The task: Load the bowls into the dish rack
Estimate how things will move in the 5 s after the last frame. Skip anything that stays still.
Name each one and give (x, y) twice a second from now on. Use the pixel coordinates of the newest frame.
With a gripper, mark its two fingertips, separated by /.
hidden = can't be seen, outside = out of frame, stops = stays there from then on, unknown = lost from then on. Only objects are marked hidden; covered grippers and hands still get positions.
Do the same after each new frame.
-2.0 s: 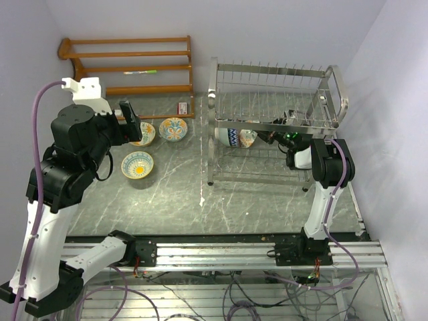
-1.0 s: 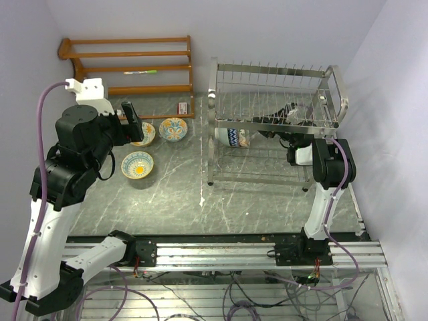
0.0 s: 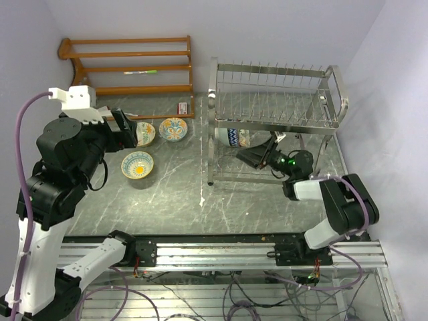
yellow patterned bowl: (137, 165) (137, 165) (137, 165) (137, 165) (137, 165) (137, 165) (137, 165) (137, 165) (137, 164) (142, 165) (161, 176)
robot's left gripper: (106, 123)/(136, 121) (101, 128)/(132, 127) (112, 149)/(140, 146) (113, 162)/(139, 155) (120, 179)/(143, 168) (122, 175)/(138, 160) (131, 165)/(146, 154) (139, 164)/(156, 157) (147, 164)/(158, 160) (151, 157)/(152, 157) (178, 173)/(179, 173)
robot's right gripper: (238, 151)/(236, 154) (219, 180)/(221, 182) (207, 174)/(215, 174) (198, 177)/(208, 173) (190, 170)/(201, 165) (192, 175)/(203, 168) (194, 177)/(205, 170) (206, 172)/(217, 168) (207, 172)/(218, 168) (207, 171)/(218, 167) (213, 172)/(223, 169)

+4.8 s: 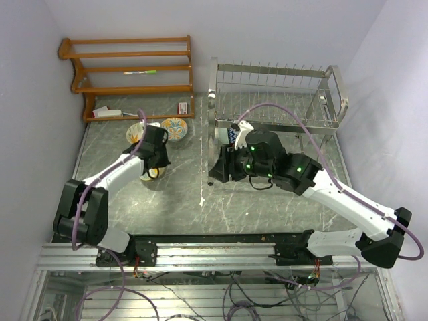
yellow patterned bowl: (151, 168) (178, 190) (186, 196) (190, 199) (191, 199) (191, 199) hidden (199, 207) (217, 220) (230, 210) (234, 188)
robot's left gripper: (165, 163)/(165, 163) (194, 187)/(195, 188) (198, 201)/(208, 204) (180, 181)/(203, 182) (110, 167)/(136, 159) (97, 166)/(124, 159) (98, 165)/(124, 159) (100, 163)/(127, 159) (106, 159)/(134, 155) (120, 154)/(148, 152) (121, 153)/(149, 151)
robot's right gripper: (210, 173)/(220, 169) (220, 176)/(230, 173) (230, 178)/(241, 176) (232, 179)/(244, 177) (193, 204)/(208, 196) (170, 208)/(185, 197) (178, 208)/(183, 203) (185, 208)/(186, 208) (203, 226)/(204, 226) (224, 206)/(225, 206) (228, 182)/(228, 182)

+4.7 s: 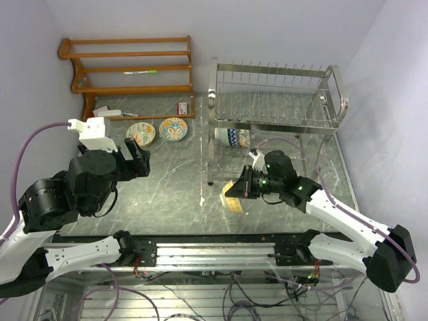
yellow patterned bowl: (231, 197) (237, 179) (243, 162) (250, 150) (255, 142) (258, 137) (259, 135) (259, 134) (258, 134) (258, 133) (253, 133)
robot's left gripper: (121, 153)/(149, 152) (124, 151)/(153, 149) (134, 148)/(162, 147) (141, 146)/(169, 145) (144, 144)/(173, 143) (147, 144)/(175, 144) (152, 142)/(181, 143) (156, 142)/(184, 143) (162, 142)/(190, 144) (166, 140)/(194, 142) (168, 140)/(195, 142)
robot's right gripper: (226, 194)/(227, 194) (234, 172)/(234, 172) (242, 157)/(243, 157) (250, 144)/(250, 145) (256, 135)/(256, 135) (262, 128)/(262, 129) (264, 126)/(264, 126) (262, 126)/(262, 127) (262, 126)/(262, 127) (261, 125)/(262, 127) (261, 123)/(261, 127)

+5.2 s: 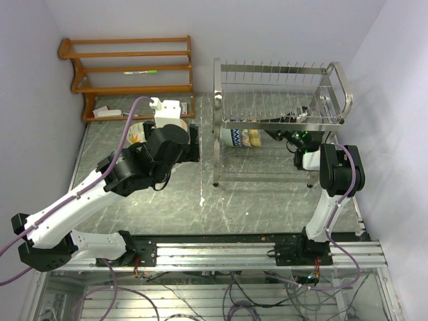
bowl with orange flower and green leaves: (141, 134) (141, 134) (141, 134) (141, 134) hidden hidden (141, 134) (141, 134) (141, 134) (143, 134) (151, 141)
robot's left gripper: (167, 140)/(195, 142) (164, 140)/(193, 142) (157, 146)/(185, 148) (153, 162)/(178, 161) (132, 146)/(152, 135) (129, 143)/(145, 132) (122, 138)/(137, 127) (114, 129)/(132, 123) (124, 135)/(139, 131) (133, 137)/(135, 136) (134, 145)/(134, 145)
robot's right gripper: (261, 121)/(261, 125) (261, 123)/(259, 127) (244, 151)/(244, 154) (236, 179)/(239, 181) (240, 191)/(246, 192) (239, 197)/(245, 197) (237, 195)/(243, 196) (238, 194)/(244, 195) (238, 193)/(244, 194) (238, 193)/(244, 194) (243, 194)/(248, 194)

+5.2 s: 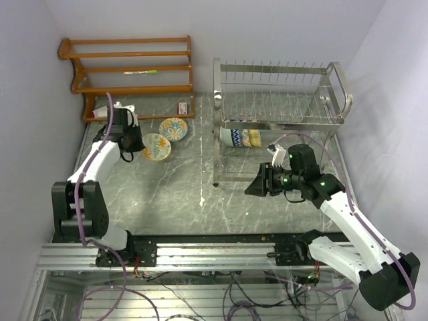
bowl with orange flower and green leaves: (156, 147) (164, 162) (169, 165) (174, 167) (175, 168) (178, 172) (196, 187) (224, 205) (238, 202) (238, 186) (244, 166)
robot's left gripper: (143, 148)/(143, 148) (152, 161)/(152, 161) (164, 165)/(164, 165) (168, 168)/(169, 168) (170, 166)/(170, 166) (171, 167)/(171, 167) (160, 155)/(176, 156) (154, 153)/(172, 154) stops
robot's right gripper: (245, 192)/(252, 191) (224, 193)/(233, 188) (184, 187)/(196, 176) (169, 188)/(180, 174) (171, 189)/(179, 177) (170, 189)/(171, 187) (187, 192)/(188, 191) (217, 208)/(218, 207) (231, 200)/(232, 200) (233, 181)/(233, 181) (243, 157)/(244, 157)

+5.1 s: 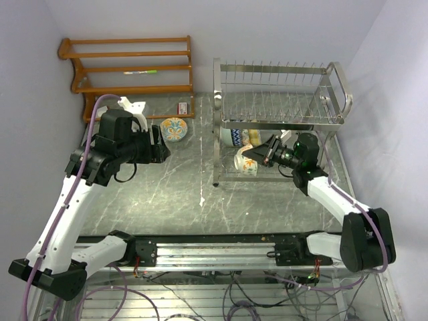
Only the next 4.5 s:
bowl with orange flower and green leaves: (245, 160) (242, 153) (237, 153) (232, 155) (229, 157) stops
blue and orange patterned bowl: (173, 130) (173, 130) (173, 130) (173, 130) (173, 130) (173, 130) (173, 130) (173, 132) (174, 135) (167, 140)
robot's left gripper: (152, 152)/(170, 153) (154, 151)/(172, 151) (155, 149)/(172, 149) (154, 149)/(172, 149) (155, 150)/(174, 150) (159, 150)/(176, 146) (149, 143)/(163, 134) (159, 130)/(170, 122) (167, 130)/(167, 130) (156, 140)/(156, 140)
robot's right gripper: (243, 153)/(244, 153) (241, 143)/(241, 144) (231, 147)/(231, 147) (231, 148)/(231, 149) (229, 146)/(230, 150) (237, 143)/(239, 146) (242, 162)/(246, 165) (248, 172)/(253, 175) (252, 180)/(256, 181) (259, 185)/(262, 185)

